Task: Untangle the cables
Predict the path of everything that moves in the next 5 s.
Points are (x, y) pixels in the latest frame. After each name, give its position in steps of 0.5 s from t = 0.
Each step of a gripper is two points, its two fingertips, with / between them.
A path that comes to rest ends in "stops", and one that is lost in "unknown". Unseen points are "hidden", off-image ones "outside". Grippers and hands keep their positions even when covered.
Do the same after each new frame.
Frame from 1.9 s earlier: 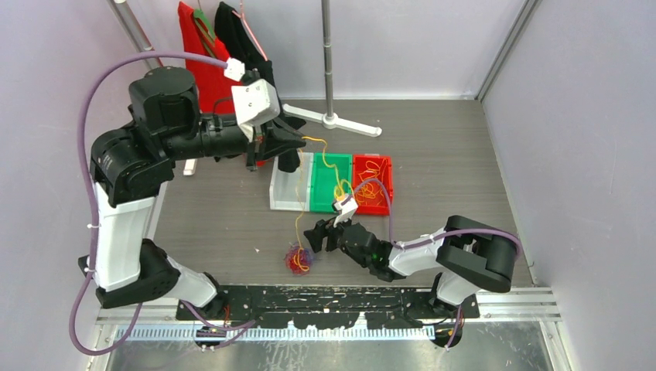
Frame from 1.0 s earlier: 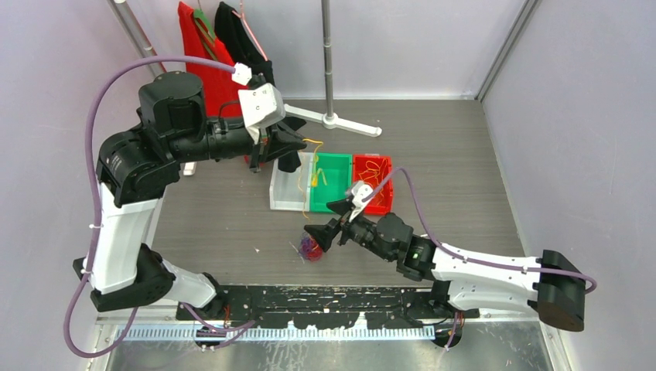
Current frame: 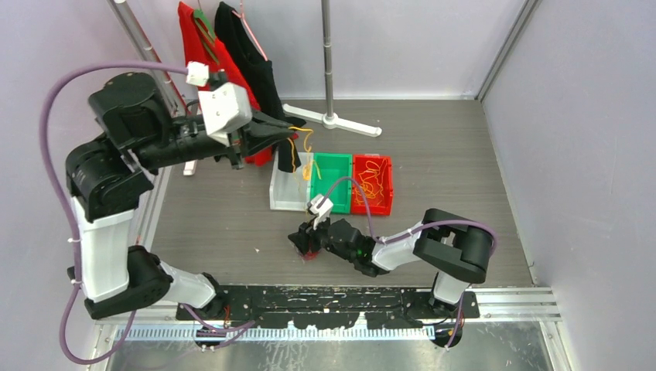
yellow cable: (305, 156) (250, 123) (278, 173) (313, 194) (334, 190) (359, 184) (374, 180) (371, 185) stops
robot's left gripper: (295, 128)/(295, 130) (238, 77)/(239, 79) (244, 113)/(244, 114) (300, 152)/(300, 153) (352, 142)/(352, 143) (386, 132)/(386, 133) (387, 131)/(387, 132) (371, 160)/(371, 160) (380, 169)/(380, 170) (370, 182)/(370, 184) (361, 167)/(369, 192)
robot's right gripper: (289, 236)/(299, 226) (297, 243)/(306, 235) (295, 230)/(314, 212) (310, 210)/(330, 191) (358, 195)/(384, 190) (399, 187)/(426, 192) (410, 192)/(434, 198) (416, 194)/(438, 200) (424, 194)/(443, 202) stops

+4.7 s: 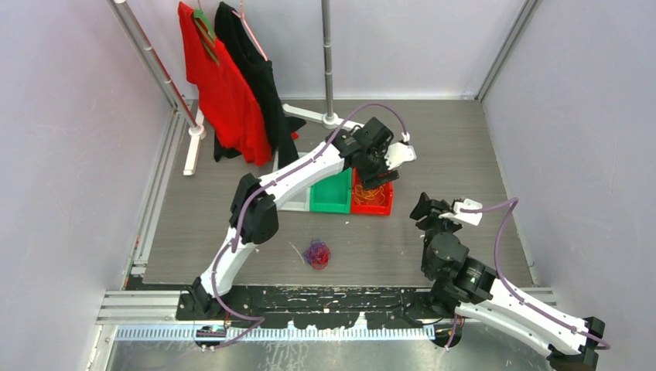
robot's left gripper: (371, 170)/(376, 187) (342, 171)/(350, 196) (294, 220)/(299, 245) (296, 228)/(303, 249) (307, 237)/(312, 249) (310, 235)/(313, 241) (302, 235)/(307, 243) (300, 235)/(306, 244) (299, 237)/(305, 246) (309, 237)/(312, 243) (303, 242)/(304, 247)
robot's right gripper: (423, 193)/(441, 199) (415, 190)/(435, 196) (386, 177)/(400, 180) (368, 184)/(375, 184) (360, 172)/(379, 172) (341, 227)/(357, 222) (318, 242)/(328, 238) (316, 246)/(325, 243) (317, 247)/(318, 247) (317, 244)/(318, 244) (324, 246)/(324, 246)

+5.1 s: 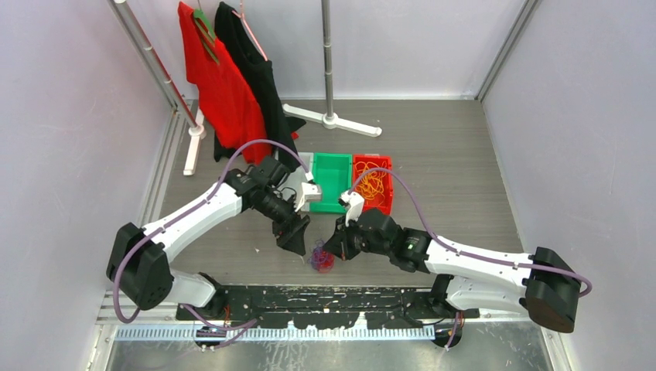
purple cable: (321, 255) (319, 257) (315, 255) (314, 252) (314, 250) (311, 249) (306, 249) (302, 248) (300, 249) (300, 240) (300, 209)
red and purple cable tangle: (322, 258) (321, 261) (317, 257) (316, 254) (316, 252) (313, 250) (308, 251) (304, 251) (302, 252) (303, 247) (308, 246)
robot's left gripper: (302, 235)/(305, 253) (317, 234)/(316, 248) (320, 242)/(318, 248) (318, 245)/(318, 245) (311, 237)/(311, 237) (306, 236)/(306, 237) (302, 236)/(302, 237) (299, 234)/(300, 234) (301, 232)/(301, 232) (306, 217)/(306, 218) (297, 172)/(298, 173)
robot's right gripper: (324, 247)/(324, 247) (322, 252)/(322, 252) (319, 247)/(319, 246) (322, 245)/(325, 243) (321, 243)/(335, 234) (318, 243)/(335, 233) (310, 238)/(325, 228) (316, 241)/(330, 230) (302, 236)/(317, 226) (293, 233)/(309, 223) (299, 238)/(314, 229)

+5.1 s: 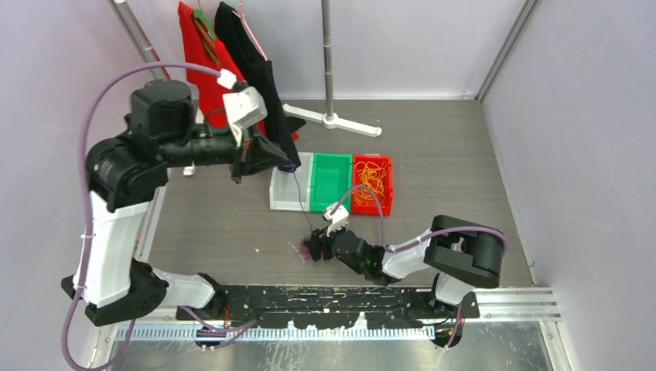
purple cable: (300, 198) (273, 156) (191, 92) (145, 81) (280, 147) (296, 168) (306, 163) (316, 164) (325, 169) (330, 181) (328, 187)
red and purple cable tangle: (310, 247) (317, 248) (325, 249) (330, 252) stops
robot's left gripper: (288, 158)/(288, 159) (251, 108)/(251, 109) (150, 20)/(152, 21) (130, 26)/(131, 27) (270, 118)/(271, 118) (292, 126)/(293, 127) (301, 119)/(301, 120) (320, 97)/(320, 98) (328, 110)/(329, 111) (342, 145)/(342, 145) (342, 162)/(342, 163)
robot's right gripper: (305, 241)/(319, 232) (313, 245)/(327, 237) (318, 253)/(332, 244) (322, 253)/(337, 243) (324, 229)/(343, 219) (314, 218)/(334, 209) (335, 204)/(352, 200) (353, 200)/(370, 199) (361, 198)/(377, 198) (368, 197)/(383, 198) (373, 198)/(388, 199)

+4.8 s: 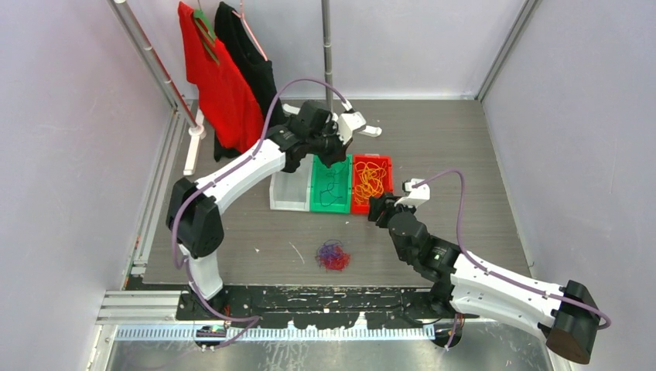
robot's left gripper: (344, 157)/(345, 157) (329, 165)/(330, 166) (314, 152)/(326, 176) (317, 200)/(321, 218) (329, 203)/(331, 213) (332, 207)/(333, 208) (335, 196)/(335, 196) (327, 185)/(335, 200) (318, 185)/(329, 208) (301, 229)/(307, 247) (318, 251)/(320, 260)
robot's right gripper: (372, 197)/(387, 198) (372, 200)/(388, 201) (370, 202)/(385, 203) (370, 205)/(385, 206) (374, 204)/(389, 205) (377, 203)/(390, 205) (376, 205)/(389, 206) (366, 209)/(384, 209) (347, 228)/(361, 224) (340, 236)/(351, 231) (356, 238)/(366, 236)

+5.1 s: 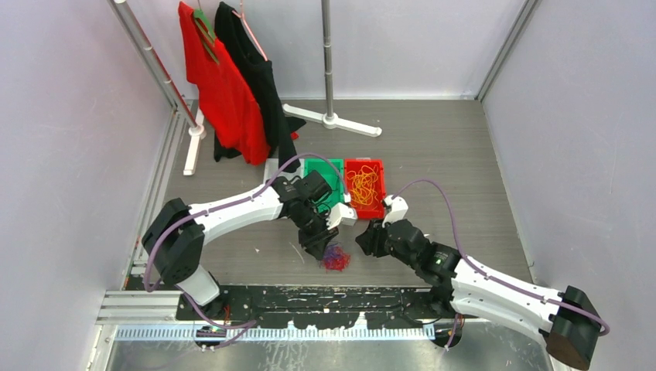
red and purple cable tangle: (334, 256) (329, 251) (322, 244) (321, 241) (312, 236) (318, 240) (312, 234) (321, 240) (306, 239) (297, 250) (286, 257)
robot's left gripper: (321, 254)/(322, 257) (321, 245)/(321, 245) (318, 228)/(318, 229) (318, 221)/(318, 222) (320, 221)/(320, 221) (315, 215)/(315, 215) (315, 212)/(315, 213) (314, 214)/(315, 215) (319, 218)/(319, 219) (322, 191)/(322, 192) (299, 194)/(300, 200)
robot's right gripper: (357, 239)/(366, 237) (347, 233)/(362, 229) (338, 228)/(352, 218) (325, 225)/(339, 214) (317, 214)/(332, 205) (334, 215)/(349, 206) (321, 231)/(336, 220) (318, 216)/(333, 207) (304, 210)/(318, 203) (301, 224)/(315, 216) (315, 233)/(328, 227)

